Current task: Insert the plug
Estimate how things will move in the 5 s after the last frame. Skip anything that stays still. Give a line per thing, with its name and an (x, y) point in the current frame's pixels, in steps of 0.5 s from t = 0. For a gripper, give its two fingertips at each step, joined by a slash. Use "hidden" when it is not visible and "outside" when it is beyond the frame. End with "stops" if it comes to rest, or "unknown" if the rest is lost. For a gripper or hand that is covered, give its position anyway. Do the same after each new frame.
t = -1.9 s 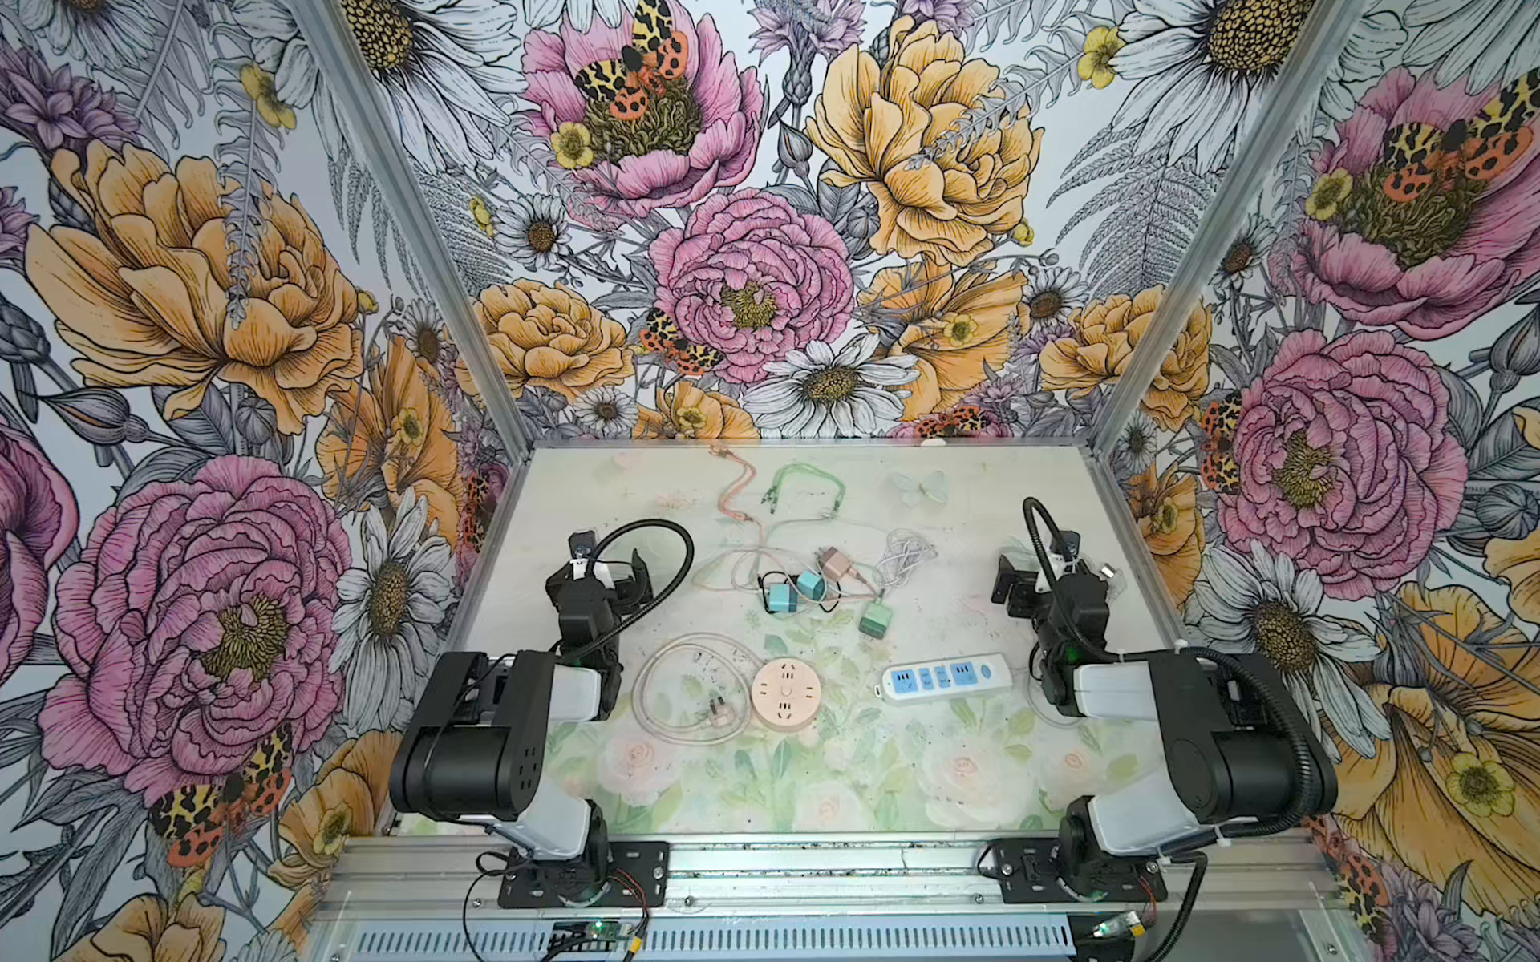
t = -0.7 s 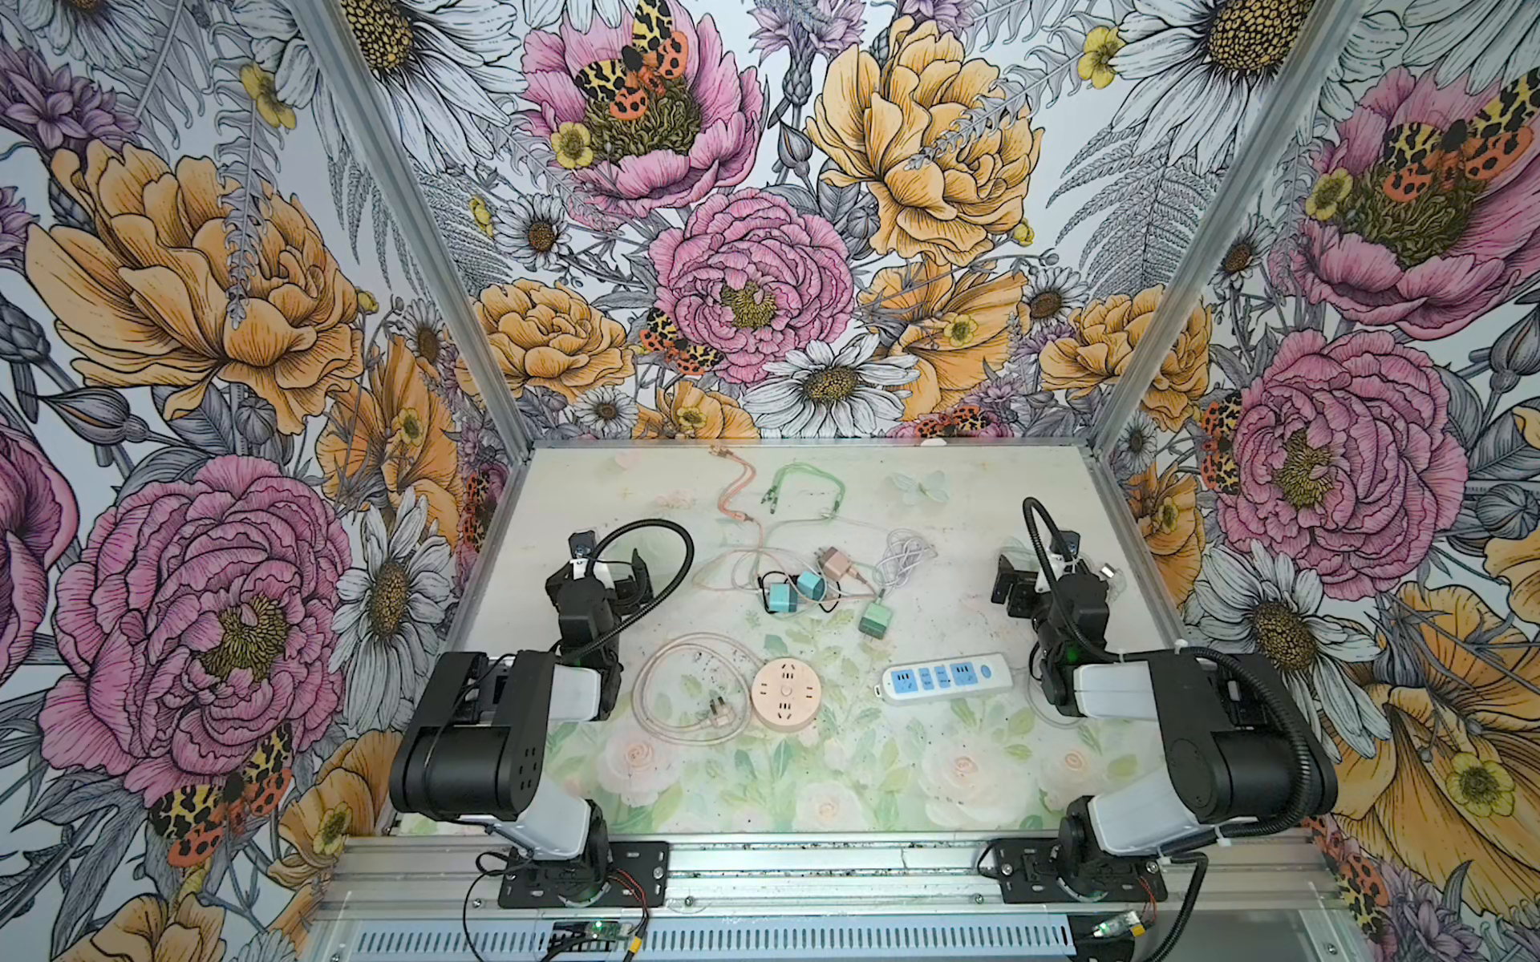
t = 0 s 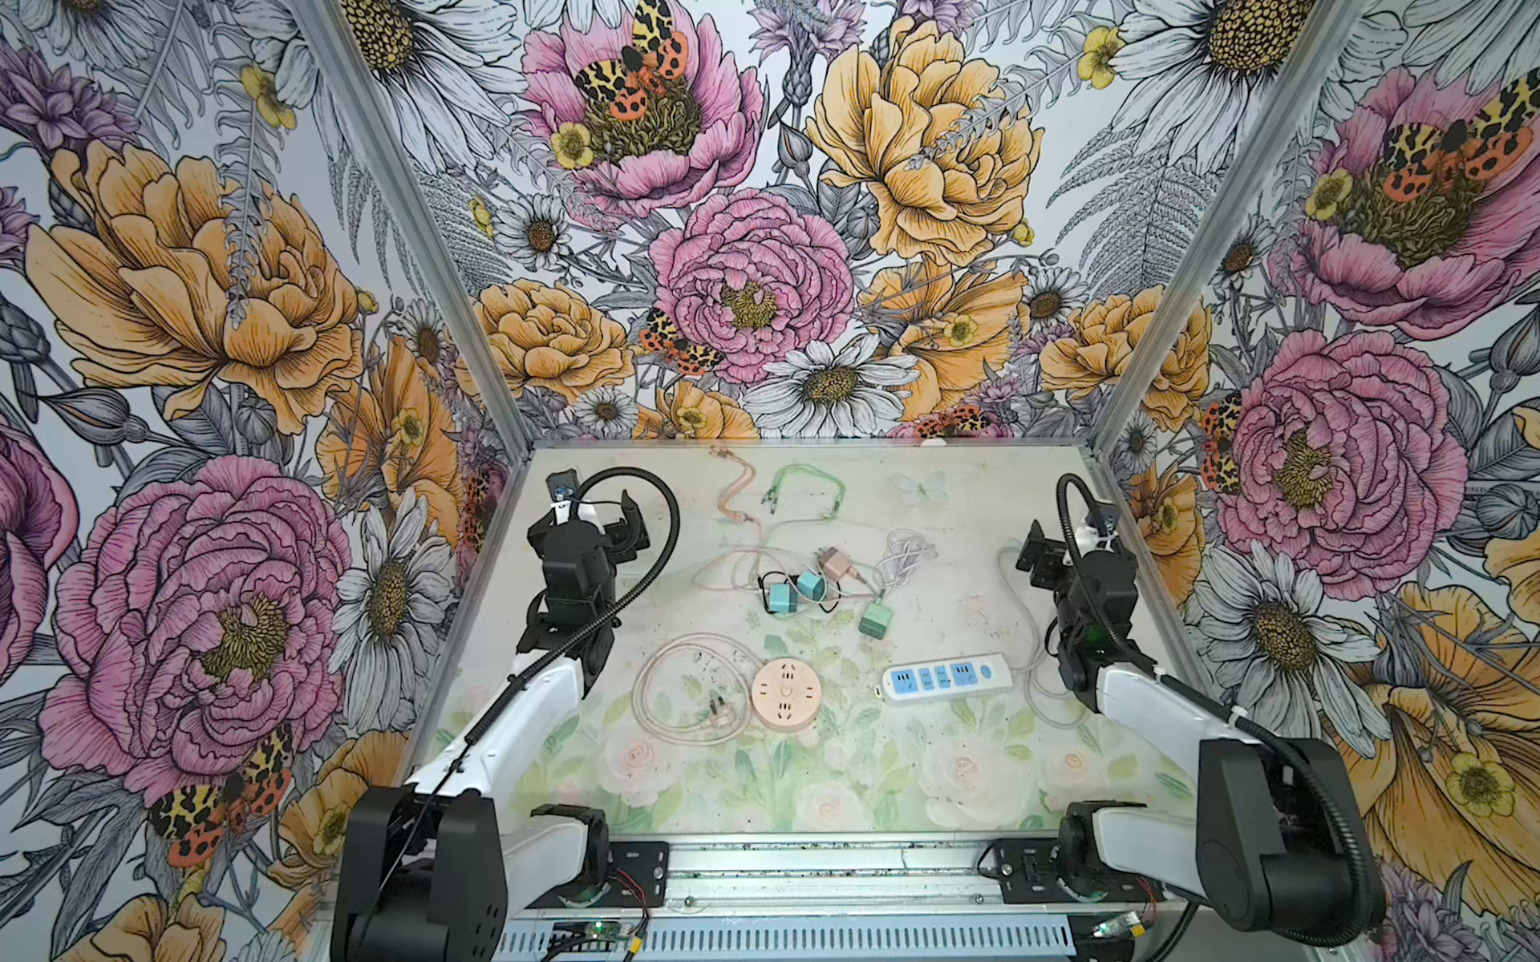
left gripper: (553, 503)/(626, 491) (602, 524)/(664, 519) (662, 618)/(712, 628) (683, 645)/(729, 649) (693, 654)/(727, 659) (676, 639)/(710, 640) (674, 605)/(716, 606) (722, 572)/(770, 570) (719, 570)/(765, 568) (717, 568)/(760, 565) (734, 577)/(771, 575)
right gripper: (1035, 522)/(1092, 529) (996, 474)/(1049, 481) (917, 498)/(962, 500) (902, 507)/(946, 507) (902, 507)/(946, 507) (902, 509)/(944, 509) (894, 512)/(935, 512) (881, 517)/(922, 517) stops

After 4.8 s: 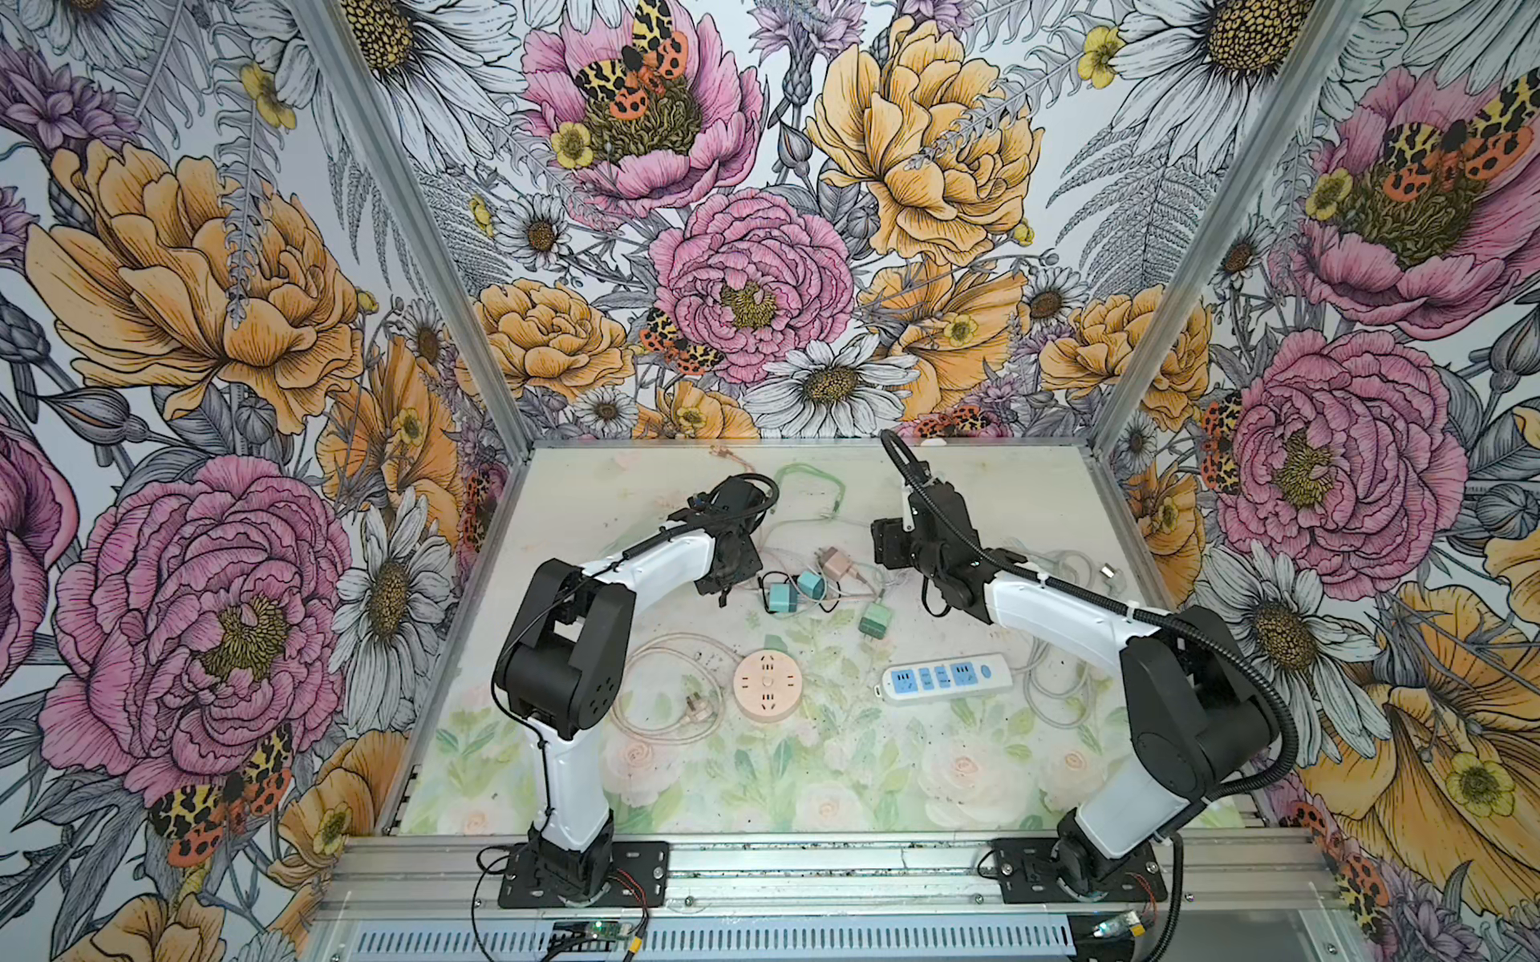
teal charger with black cable: (780, 596) (780, 596) (780, 596) (780, 596) (780, 596) (780, 596) (783, 596) (781, 594) (752, 575) (738, 578) (735, 580)
left gripper: (724, 575)/(760, 572) (745, 581)/(784, 578) (758, 586)/(798, 583) (757, 592)/(794, 585) (756, 598)/(791, 588) (755, 604)/(784, 589) (762, 604)/(784, 588) (764, 601)/(782, 584) (740, 580)/(762, 565) (725, 578)/(745, 565) (719, 579)/(737, 565)
right gripper: (873, 524)/(914, 524) (876, 527)/(916, 527) (879, 530)/(917, 530) (879, 531)/(918, 531) (880, 533)/(919, 533) (881, 534)/(919, 534) (881, 532)/(919, 532) (880, 532)/(919, 532) (874, 535)/(912, 536) (816, 553)/(844, 571) (764, 568)/(785, 596)

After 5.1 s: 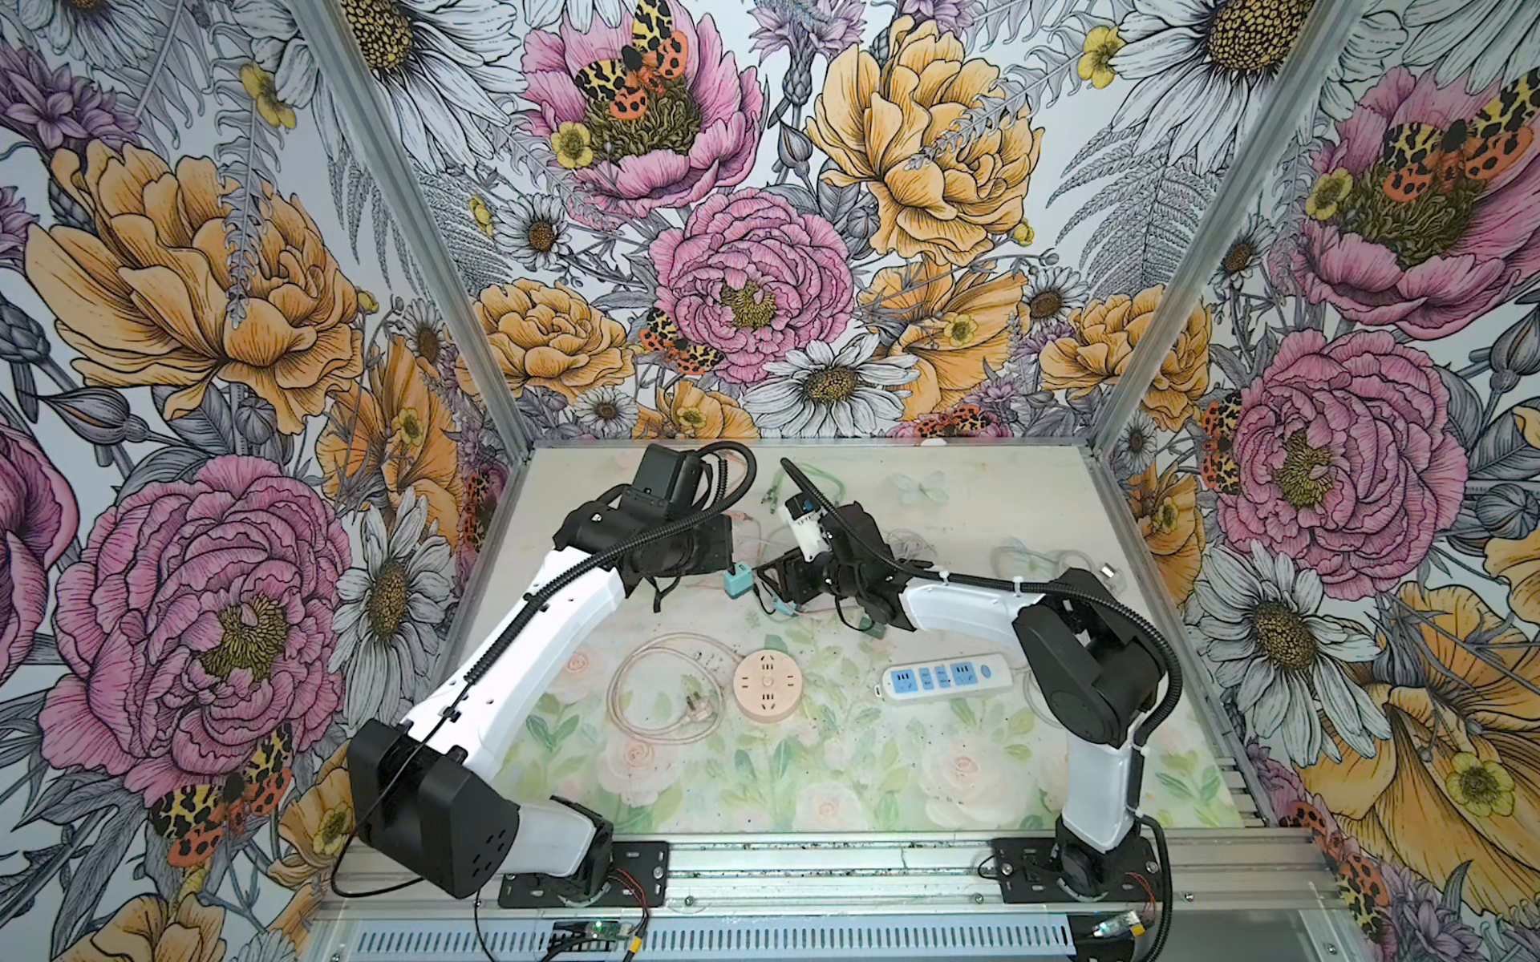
teal charger with black cable: (739, 580) (727, 577) (711, 558) (677, 533) (628, 563) (678, 579) (677, 580) (685, 584) (686, 584) hidden hidden
left gripper: (722, 580)/(739, 565) (710, 577)/(727, 563) (694, 558)/(711, 544) (658, 533)/(677, 517) (613, 558)/(639, 550) (663, 578)/(687, 567) (651, 584)/(673, 561) (650, 573)/(678, 554) (668, 563)/(701, 553) (687, 590)/(723, 582) (686, 596)/(722, 589)
right gripper: (756, 570)/(777, 596) (756, 562)/(776, 588) (782, 553)/(793, 579) (827, 534)/(834, 561) (835, 538)/(843, 567) (837, 548)/(847, 577) stops

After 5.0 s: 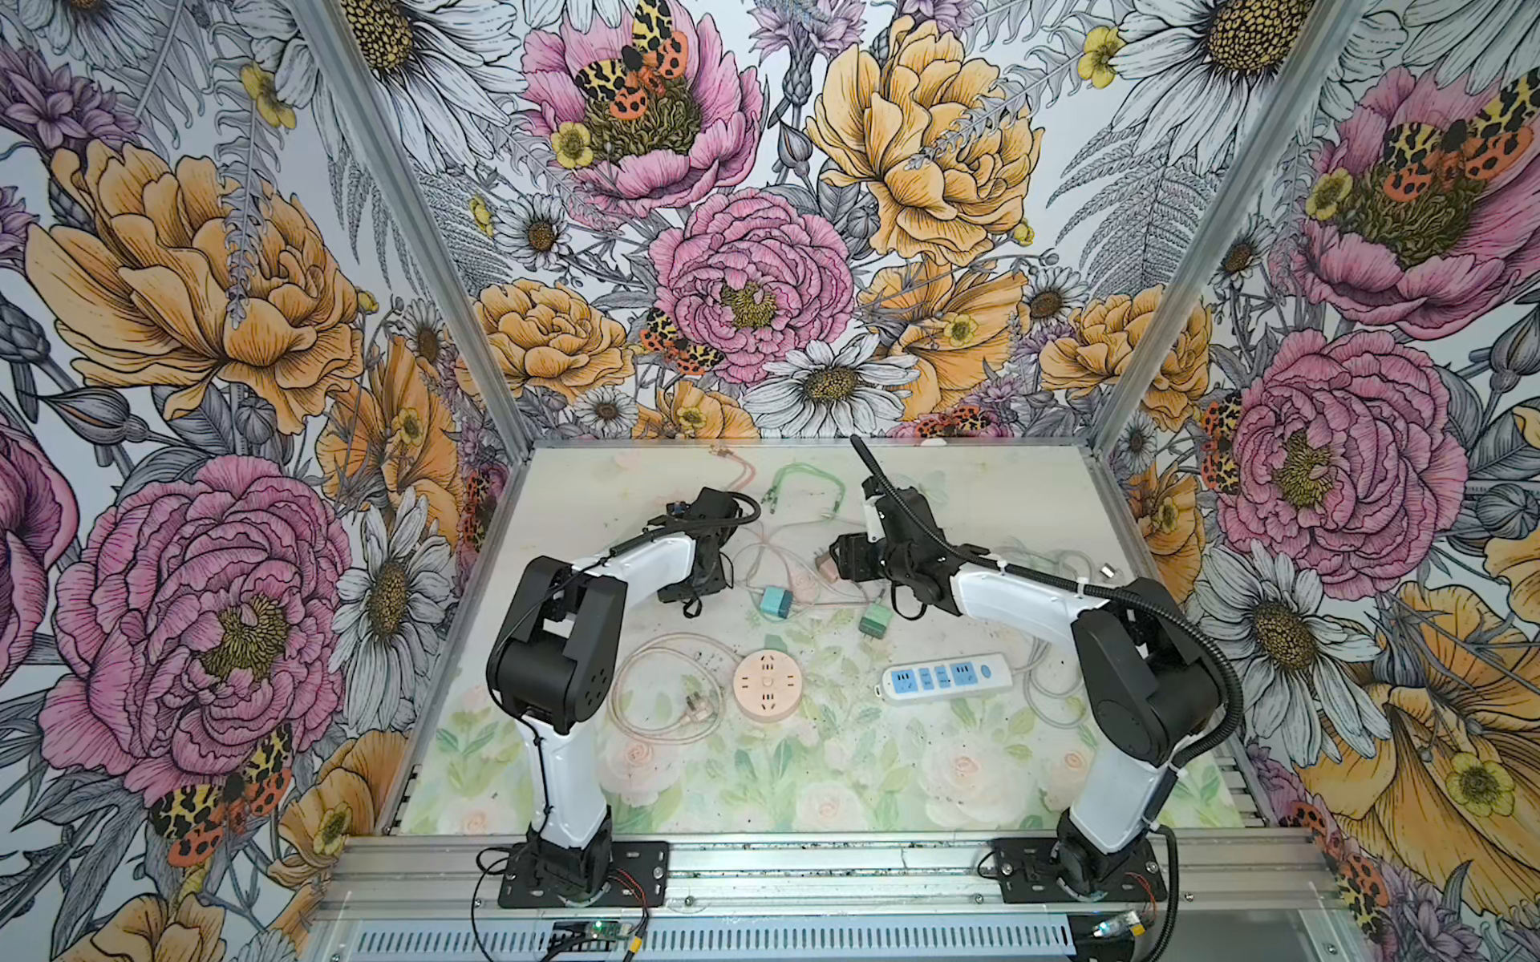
teal charger with black cable: hidden hidden hidden hidden hidden (765, 575) (771, 578) (783, 578) (796, 579) stops
left gripper: (686, 596)/(722, 589) (683, 595)/(716, 586) (681, 594)/(710, 584) (679, 594)/(705, 584) (707, 599)/(727, 582) (744, 589)/(759, 570) (764, 587)/(778, 568) (776, 588)/(791, 569) (789, 588)/(802, 569) (793, 594)/(806, 567) (741, 604)/(759, 569)
right gripper: (828, 551)/(842, 580) (828, 552)/(842, 581) (828, 553)/(842, 582) (818, 556)/(835, 582) (792, 548)/(808, 568) (788, 553)/(803, 571) (785, 561)/(798, 581) (784, 567)/(796, 588) stops

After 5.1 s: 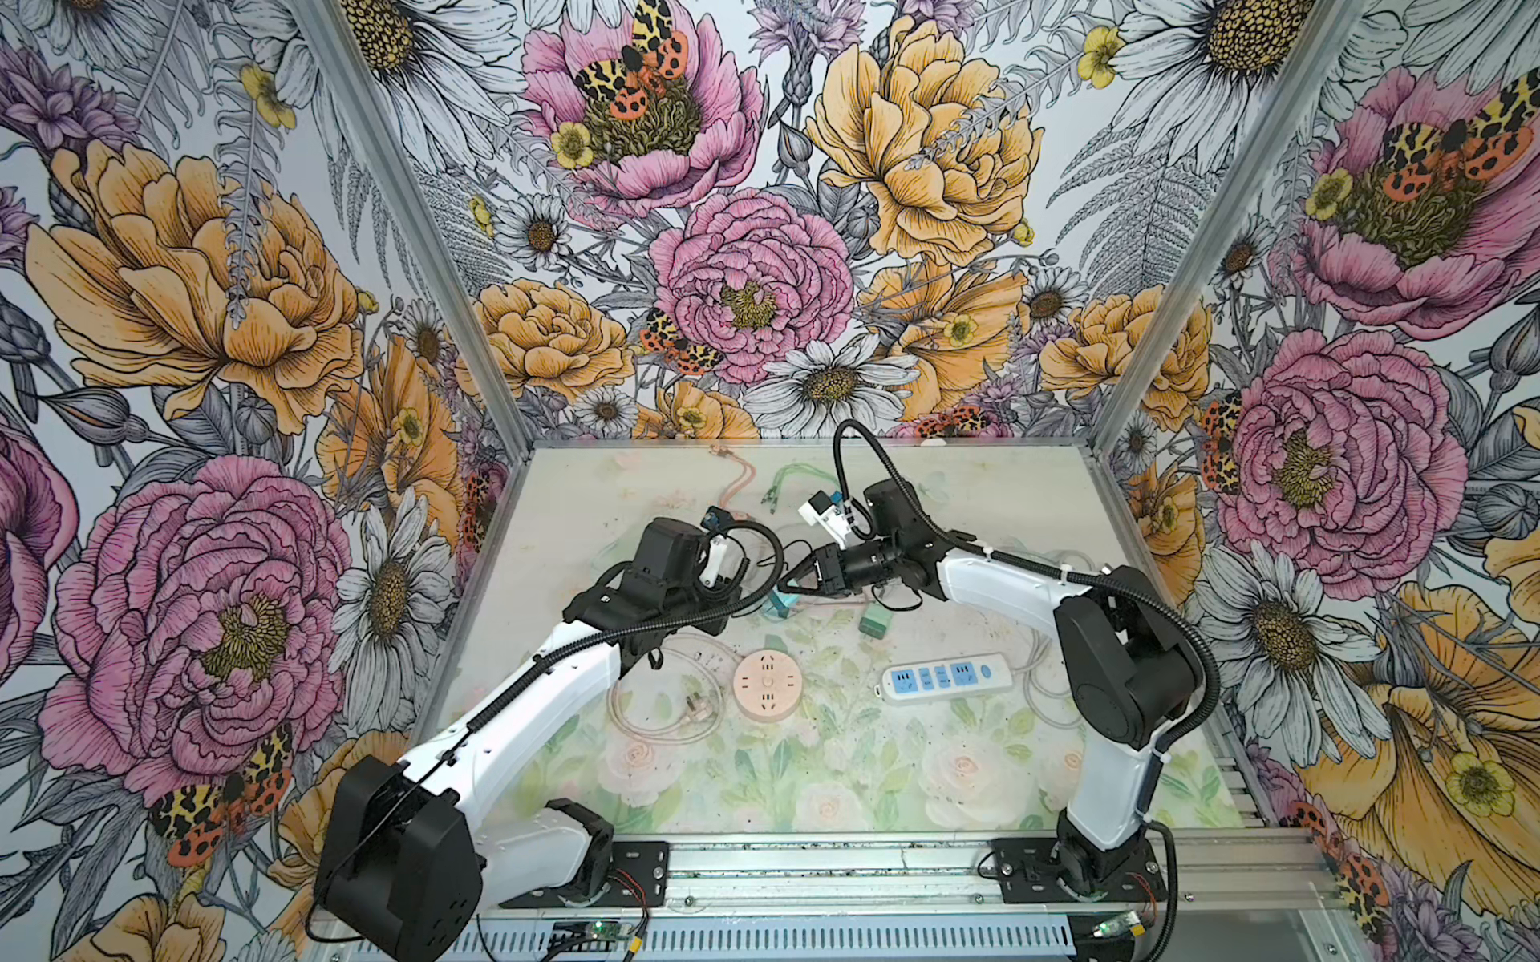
teal charger with black cable: (796, 584) (792, 598) (794, 604) (796, 612) (795, 619) (777, 636) (759, 661) hidden hidden hidden hidden
left gripper: (724, 606)/(744, 570) (695, 620)/(719, 590) (722, 628)/(746, 599) (736, 626)/(756, 597) (731, 623)/(750, 596) (689, 594)/(706, 573) (655, 589)/(670, 573) (640, 593)/(654, 579) stops
right gripper: (784, 580)/(799, 594) (784, 590)/(800, 604) (784, 599)/(801, 613) (786, 607)/(803, 621) (785, 614)/(802, 629) (767, 631)/(788, 646) (747, 656)/(771, 669) (744, 663)/(770, 673) (738, 670)/(764, 679) stops

